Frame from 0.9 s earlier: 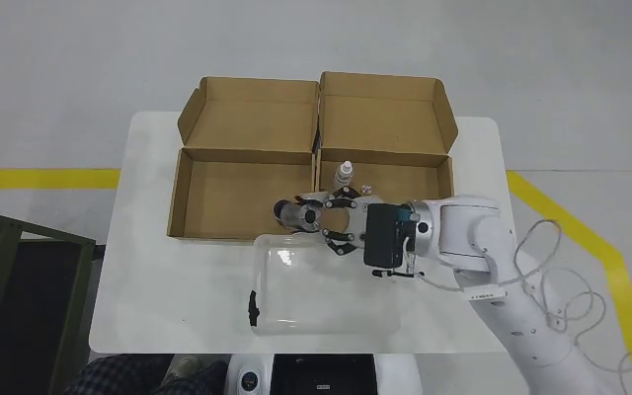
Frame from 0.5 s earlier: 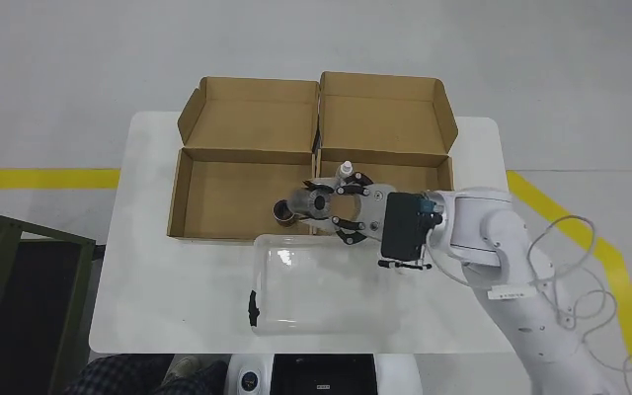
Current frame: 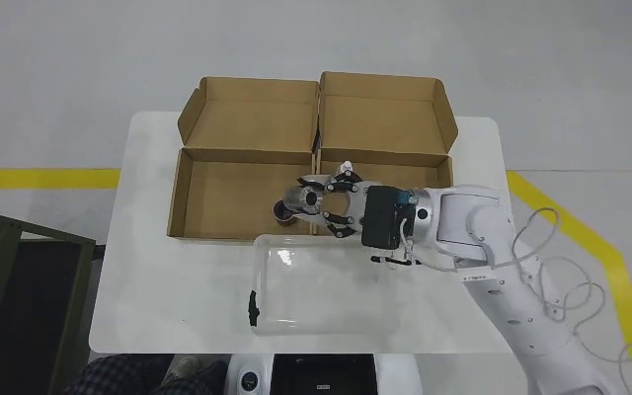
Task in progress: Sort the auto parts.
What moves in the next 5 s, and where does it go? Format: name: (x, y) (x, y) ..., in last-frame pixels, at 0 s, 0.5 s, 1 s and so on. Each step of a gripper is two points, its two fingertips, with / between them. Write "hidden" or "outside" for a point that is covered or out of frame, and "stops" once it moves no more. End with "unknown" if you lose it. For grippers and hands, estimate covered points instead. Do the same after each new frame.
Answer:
silver metal cylindrical bushing: (302, 199) (286, 189) (281, 178) (283, 177) hidden hidden hidden hidden (286, 180) stops
robot's right gripper: (294, 209)/(298, 182) (276, 198)/(280, 176) (272, 185)/(277, 167) (278, 180)/(283, 164) (277, 181)/(281, 166) (279, 184)/(283, 169) (275, 186)/(281, 163) (258, 178)/(267, 148) (301, 178)/(317, 143) (371, 184)/(395, 154) (411, 222)/(464, 179)

